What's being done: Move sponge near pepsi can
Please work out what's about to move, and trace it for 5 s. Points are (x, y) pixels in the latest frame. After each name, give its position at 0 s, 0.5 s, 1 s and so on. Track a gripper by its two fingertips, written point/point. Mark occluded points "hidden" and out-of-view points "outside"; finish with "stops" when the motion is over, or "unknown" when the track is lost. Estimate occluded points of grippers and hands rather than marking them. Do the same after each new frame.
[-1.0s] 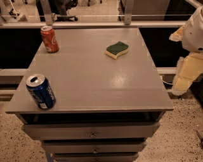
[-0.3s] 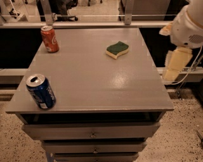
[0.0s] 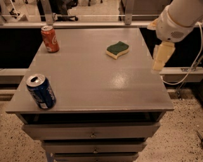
green and yellow sponge: (117, 50) (117, 50) (117, 50) (117, 50) (117, 50) (117, 50) (117, 50) (118, 49) (121, 48) (126, 48) (119, 51)
robot gripper: (155, 72)/(148, 28) (144, 66)/(134, 24) (135, 62)/(121, 25) (134, 61)/(116, 29) (134, 59)/(113, 32) (131, 57)/(109, 34) (126, 55)/(110, 40) (123, 52)/(114, 43) (124, 48)/(120, 43) (131, 49)/(127, 42) (125, 53)/(122, 45)

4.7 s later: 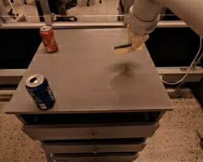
green and yellow sponge: (128, 48) (115, 52) (102, 56) (91, 61) (86, 69) (79, 77) (72, 84) (70, 88) (71, 87) (71, 84) (71, 84)
robot gripper: (134, 49)/(129, 42) (121, 55)/(118, 47) (109, 60)/(107, 51) (99, 66)/(97, 56) (94, 72)/(92, 62) (87, 80)/(85, 70) (80, 87)/(78, 77) (78, 92)/(75, 81) (78, 99)/(73, 74) (83, 103)/(74, 62) (94, 99)/(82, 54)

